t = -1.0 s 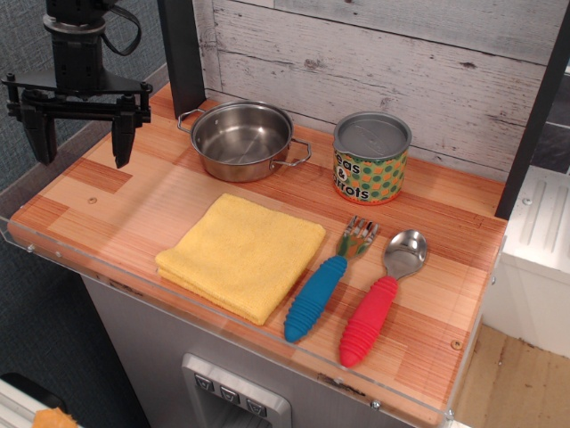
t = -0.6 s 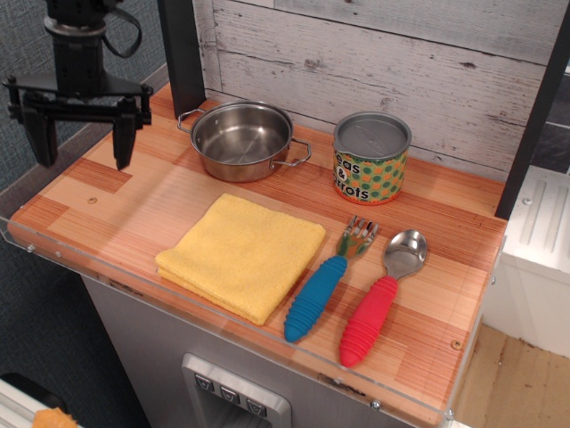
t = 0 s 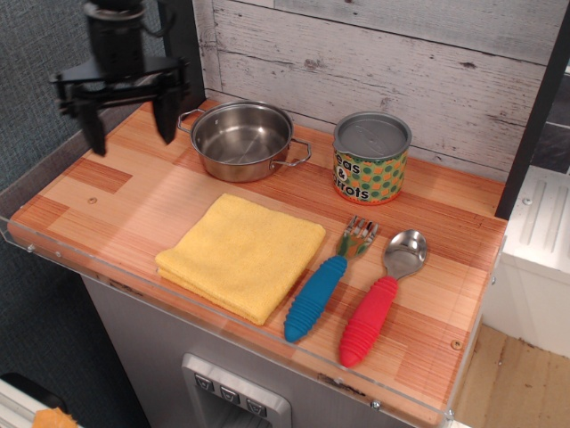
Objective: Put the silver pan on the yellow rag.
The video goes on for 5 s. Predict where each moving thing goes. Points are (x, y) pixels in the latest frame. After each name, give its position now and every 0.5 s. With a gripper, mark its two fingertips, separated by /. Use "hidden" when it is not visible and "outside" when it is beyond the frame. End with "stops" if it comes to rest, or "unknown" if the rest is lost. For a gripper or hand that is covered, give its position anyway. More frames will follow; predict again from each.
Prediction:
silver pan: (242, 141) (242, 141) (242, 141) (242, 141) (243, 142) (244, 147) (234, 161) (223, 179) (224, 196) (244, 225) (245, 232)
black robot gripper: (101, 155)/(168, 143) (152, 151)/(212, 141) (163, 169)/(218, 160) (172, 181)/(224, 170) (184, 180)/(219, 170) (191, 177)/(207, 171) (178, 185)/(195, 178) (164, 200)/(181, 194) (160, 223)/(177, 217) (179, 249)/(198, 242) (173, 260)/(205, 252)

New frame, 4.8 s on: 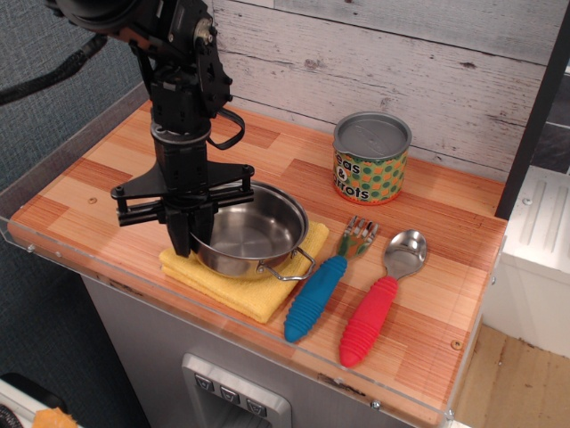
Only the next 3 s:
black robot gripper: (183, 256)/(202, 249) (158, 266)/(209, 258) (144, 233)/(214, 224) (152, 188)/(228, 185) (175, 157)/(249, 160) (198, 134)/(270, 141) (212, 128)/(283, 134)

